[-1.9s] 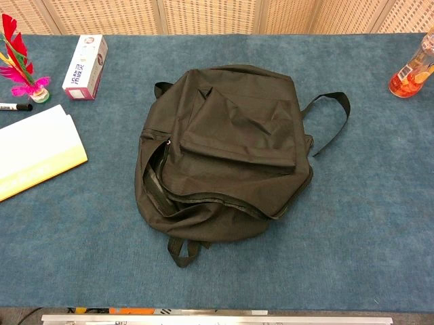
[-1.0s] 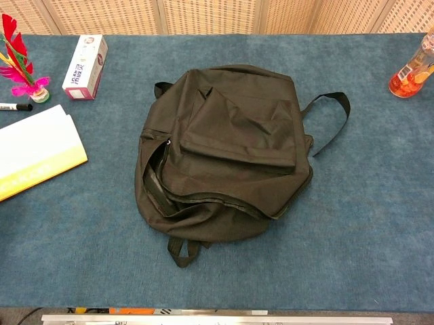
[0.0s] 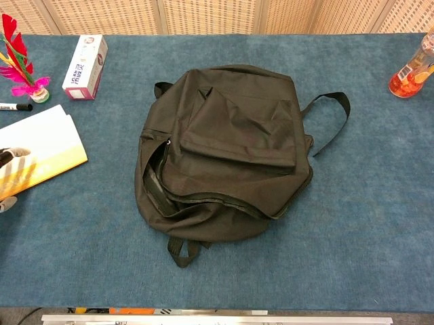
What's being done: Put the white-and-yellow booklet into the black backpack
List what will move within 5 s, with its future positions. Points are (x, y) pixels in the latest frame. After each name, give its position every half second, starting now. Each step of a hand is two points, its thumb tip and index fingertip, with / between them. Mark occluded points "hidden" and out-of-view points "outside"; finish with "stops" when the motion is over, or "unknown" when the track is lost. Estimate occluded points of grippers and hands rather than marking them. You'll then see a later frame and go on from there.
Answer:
white-and-yellow booklet: (31, 152) (31, 154) (30, 154) (29, 151) (28, 147) (28, 143) (29, 141) (35, 139) (48, 136) (42, 129) (32, 128)
left robot hand: (16, 199)/(29, 152) (22, 198)/(35, 151) (26, 194)/(37, 148) (24, 186)/(34, 147) (22, 177)/(30, 150) (21, 172)/(26, 156) (21, 168)/(22, 159) (25, 163)/(24, 156) (27, 153)/(25, 145) outside outside
right robot hand: outside outside outside outside outside outside outside outside outside (377, 195)/(336, 132) (325, 206)/(287, 149)

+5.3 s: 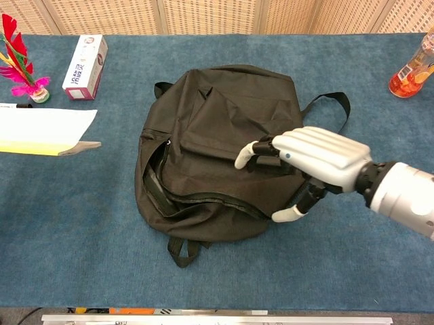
white-and-yellow booklet: (27, 131) (26, 135) (28, 136) (36, 133) (65, 146) (126, 155) (186, 167) (208, 154) (195, 131) (196, 125) (210, 134)
black backpack: (222, 155) (222, 155) (222, 154) (222, 154) (222, 150) (220, 144) (216, 140) (216, 143) (215, 141) (215, 136) (215, 134)
left robot hand: outside outside outside outside (26, 163)/(22, 154) (71, 160)/(68, 150) (138, 164)/(136, 154) (165, 132)/(163, 122) (164, 121)/(162, 112) (168, 126)/(167, 118) (188, 137)/(189, 131)
right robot hand: (273, 217)/(237, 167) (234, 209)/(208, 170) (243, 160)/(222, 143) (246, 117)/(234, 111) (250, 76)/(239, 69) (240, 55)/(230, 48) (228, 47)/(217, 40) (227, 52)/(216, 45) (227, 48)/(215, 41) (228, 39)/(217, 30) (227, 36)/(215, 27)

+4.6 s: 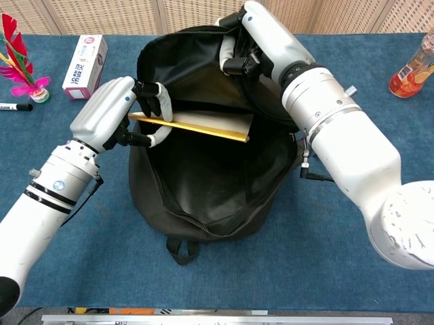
white-and-yellow booklet: (197, 125) (214, 136) (228, 142) (227, 141) (219, 144) (214, 148) (213, 152) (216, 151) (209, 151) (205, 154) (205, 156)
black backpack: (215, 135) (216, 134) (218, 132) (220, 130) (223, 128) (223, 130) (223, 132) (223, 133) (222, 138) (222, 146) (221, 151)
left robot hand: (170, 127)/(168, 121) (193, 139)/(194, 134) (214, 148)/(217, 142) (212, 154)/(226, 105) (199, 162)/(211, 93) (187, 170)/(206, 101) (181, 175)/(208, 108) (187, 169)/(215, 103) (162, 170)/(188, 103) (120, 168)/(146, 97) (75, 156)/(95, 75)
right robot hand: (229, 37)/(218, 28) (226, 35)/(215, 27) (229, 32)/(216, 24) (232, 28)/(221, 19) (241, 22)/(229, 12) (245, 25)/(233, 16) (247, 30)/(236, 21) (250, 33)/(239, 24) (256, 42)/(244, 33) (248, 85)/(235, 62) (244, 129)/(229, 70)

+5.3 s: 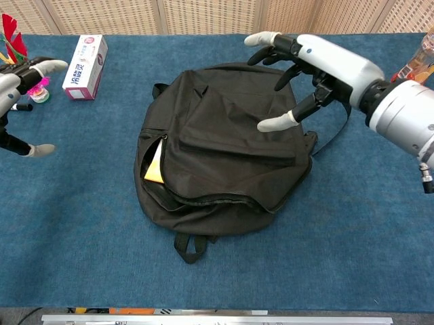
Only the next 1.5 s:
right robot hand: (259, 127)/(246, 42) (356, 113)/(346, 41) outside outside

